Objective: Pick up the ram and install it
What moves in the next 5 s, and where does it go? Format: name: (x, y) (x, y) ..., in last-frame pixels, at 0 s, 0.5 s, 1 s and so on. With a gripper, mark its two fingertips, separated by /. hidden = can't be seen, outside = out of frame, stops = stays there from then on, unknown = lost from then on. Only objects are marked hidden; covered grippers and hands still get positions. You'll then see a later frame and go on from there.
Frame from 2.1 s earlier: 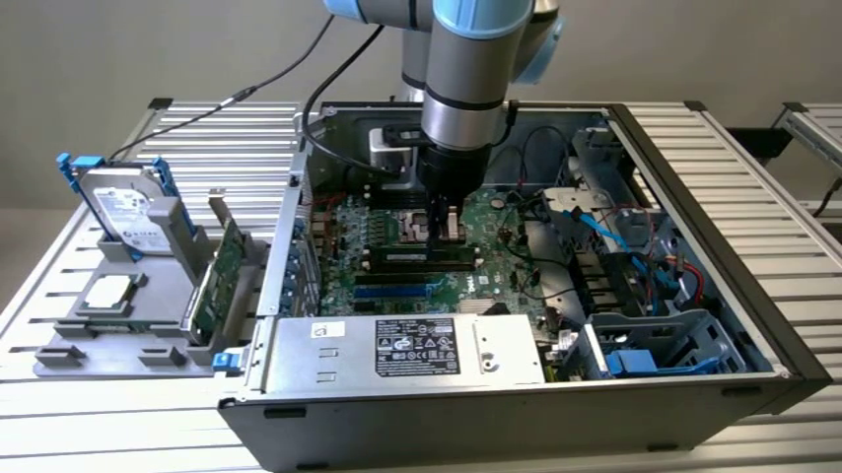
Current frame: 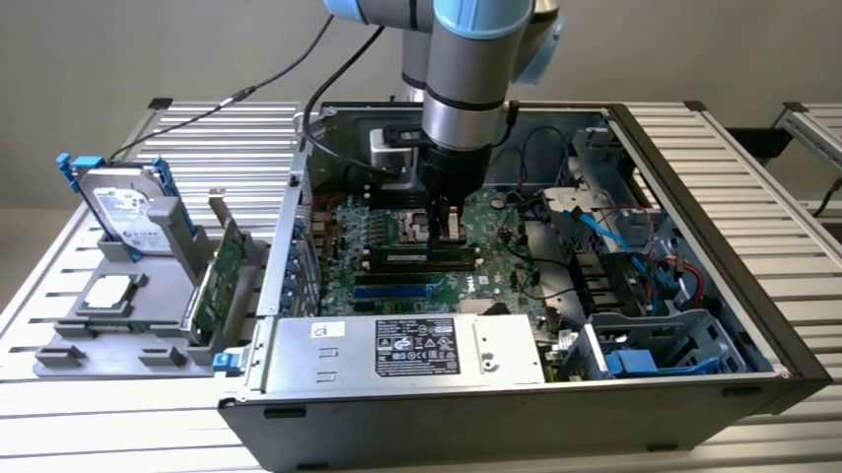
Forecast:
gripper: (434, 255)/(435, 257) (434, 256)/(435, 258) (434, 257)/(434, 259) (434, 256)/(434, 258) (431, 250)/(433, 263) (425, 240)/(429, 263) (423, 234)/(427, 257) (423, 231)/(428, 251) (424, 237)/(426, 246) stops

